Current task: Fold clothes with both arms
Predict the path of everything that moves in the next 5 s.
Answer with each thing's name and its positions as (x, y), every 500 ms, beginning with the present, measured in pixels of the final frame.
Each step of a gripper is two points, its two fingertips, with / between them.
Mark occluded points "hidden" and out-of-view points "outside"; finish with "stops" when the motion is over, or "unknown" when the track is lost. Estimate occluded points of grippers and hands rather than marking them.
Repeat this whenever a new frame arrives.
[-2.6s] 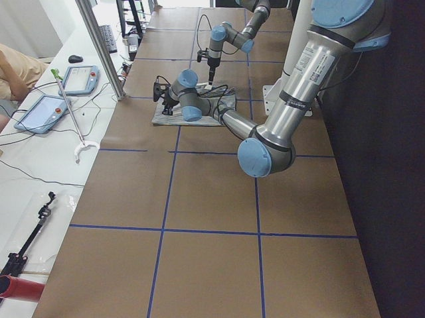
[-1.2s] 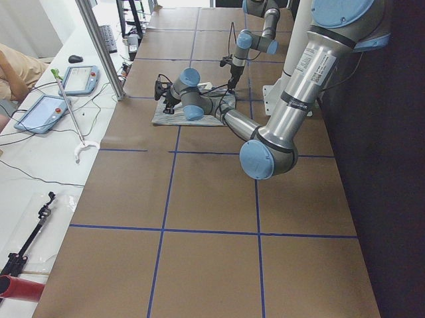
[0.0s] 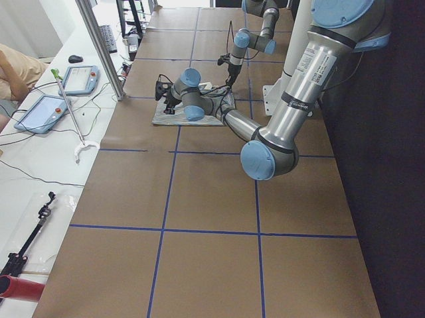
robot's left gripper: (166, 113)/(166, 104) (166, 112)/(166, 104) (175, 113)/(174, 105) (214, 111)/(211, 102) (234, 120)/(230, 112) (239, 124)/(235, 116) (240, 125)/(237, 118) (240, 124)/(237, 119) (240, 124)/(239, 120) (240, 119)/(240, 119) (244, 104)/(244, 104)
robot's right gripper: (229, 91)/(229, 91) (229, 89)/(229, 89) (231, 88)/(231, 88) (234, 86)/(234, 86) (234, 86)/(234, 86) (234, 86)/(234, 86) (234, 86)/(234, 86) (234, 85)/(234, 85) (235, 85)/(235, 85) (235, 85)/(235, 85) (240, 76)/(240, 75)

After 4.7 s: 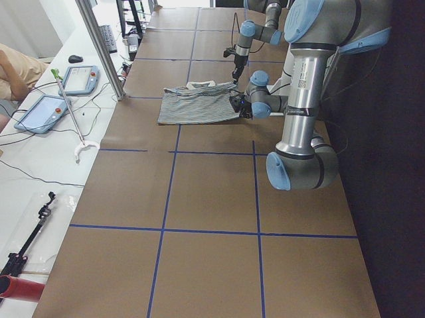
striped grey shirt: (200, 103) (199, 103) (197, 102) (192, 102) (190, 102) (188, 102) stops
robot's left gripper: (241, 115)/(241, 115) (242, 99)/(242, 98) (209, 95)/(209, 95) (183, 106)/(183, 106) (161, 118)/(161, 115) (160, 111)/(159, 104) (183, 106)/(183, 106) (177, 111)/(177, 110) (156, 113)/(156, 113) (144, 120)/(144, 120) (131, 150)/(131, 150)
robot's right gripper: (236, 85)/(236, 85) (238, 71)/(238, 71) (211, 70)/(211, 70) (184, 77)/(184, 77) (166, 84)/(168, 83) (156, 76)/(164, 73) (160, 73)/(169, 70) (163, 72)/(173, 69) (165, 71)/(174, 68) (169, 63)/(177, 60) (175, 41)/(180, 36)

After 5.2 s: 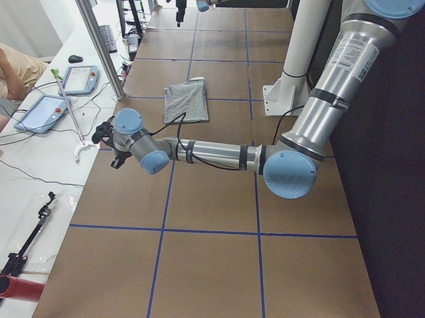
robot's left gripper: (122, 163)/(122, 163) (128, 186)/(128, 185) (168, 194)/(170, 188) (181, 219)/(190, 196) (192, 226)/(200, 204) (198, 224)/(204, 201) (203, 222)/(208, 199) (205, 226)/(209, 202) stops
robot's right gripper: (179, 29)/(183, 25) (197, 14)/(197, 10) (212, 11)/(212, 7) (216, 12)/(215, 7) (216, 13)/(216, 8) (216, 13)/(216, 8) (217, 14)/(216, 9) (216, 14)/(216, 9) (213, 13)/(212, 8) (208, 12)/(207, 5) (216, 13)/(215, 6)

